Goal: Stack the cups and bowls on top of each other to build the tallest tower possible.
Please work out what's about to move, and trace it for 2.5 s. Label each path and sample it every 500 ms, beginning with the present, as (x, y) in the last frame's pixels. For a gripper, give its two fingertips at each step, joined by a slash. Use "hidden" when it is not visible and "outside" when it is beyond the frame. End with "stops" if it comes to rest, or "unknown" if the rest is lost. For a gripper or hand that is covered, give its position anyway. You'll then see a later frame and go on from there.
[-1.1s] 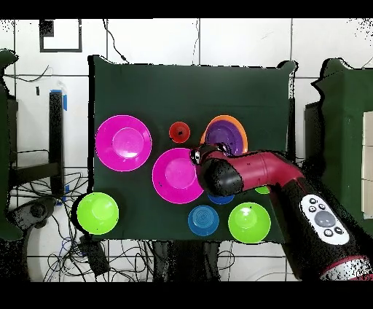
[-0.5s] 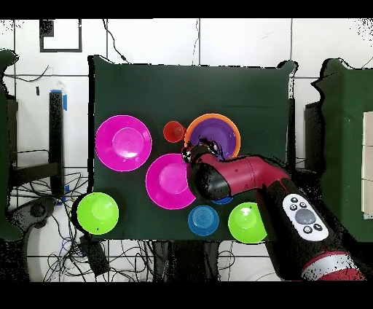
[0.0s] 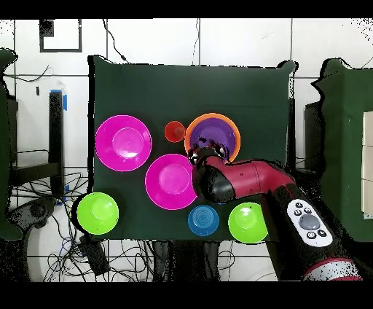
gripper: (200, 144)/(211, 141) (201, 145)/(212, 143) (189, 153)/(201, 152) (185, 167)/(197, 168) (193, 174)/(204, 176) (207, 177)/(207, 177)

